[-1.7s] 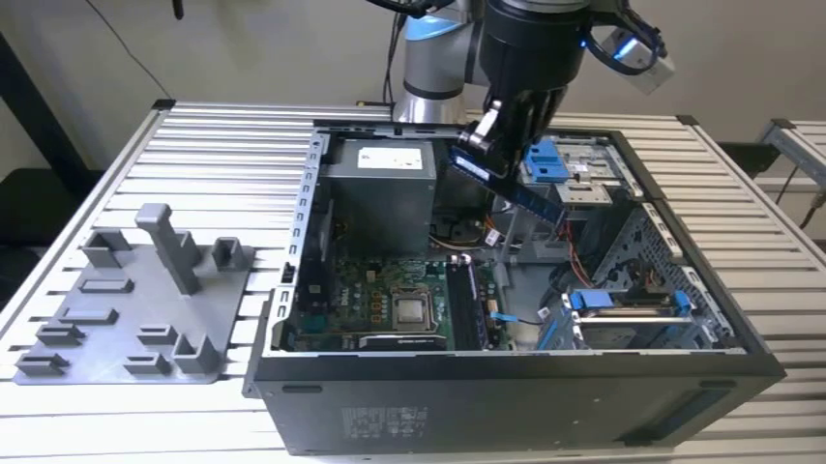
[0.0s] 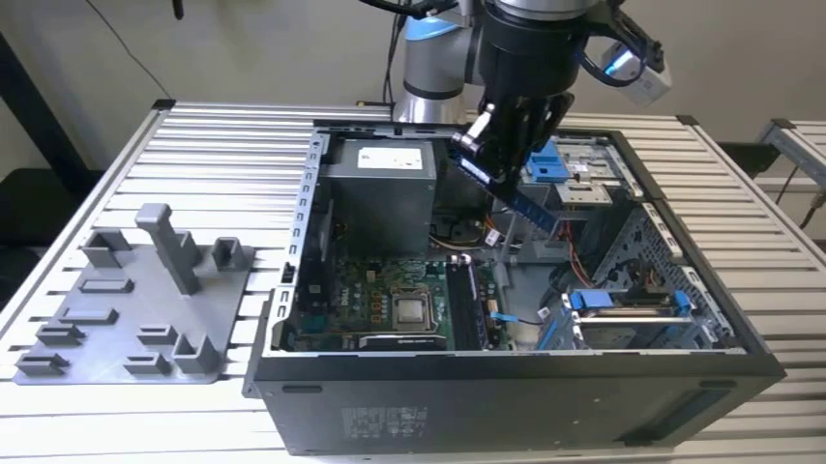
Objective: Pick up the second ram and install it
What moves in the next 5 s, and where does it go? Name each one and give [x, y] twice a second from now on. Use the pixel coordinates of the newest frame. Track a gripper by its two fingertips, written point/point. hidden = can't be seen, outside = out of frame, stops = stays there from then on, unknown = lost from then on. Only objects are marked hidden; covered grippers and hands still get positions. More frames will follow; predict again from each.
RAM stick: [503, 191] [502, 192] [500, 194] [499, 195] [498, 197] [497, 198] [496, 200] stops

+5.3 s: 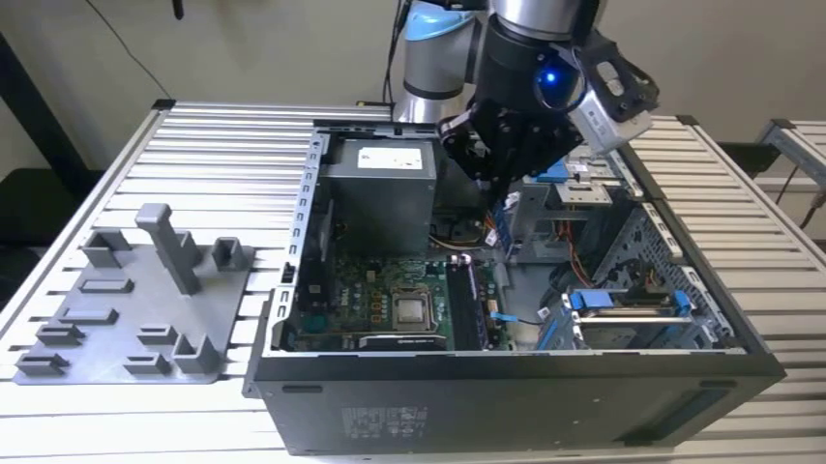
RAM stick: [493, 206] [495, 207] [496, 208] [496, 208] [495, 209] [495, 211] [494, 214] [493, 217] [492, 220] stops
gripper: [494, 201]/[490, 201] [495, 202]/[490, 202] [495, 203]/[491, 203] [495, 203]/[491, 203] [495, 203]/[491, 203] [494, 205]/[490, 205] [492, 208]/[488, 208] [490, 210]/[486, 210] [490, 212]/[486, 211] [489, 216]/[485, 216] [489, 218]/[485, 218]

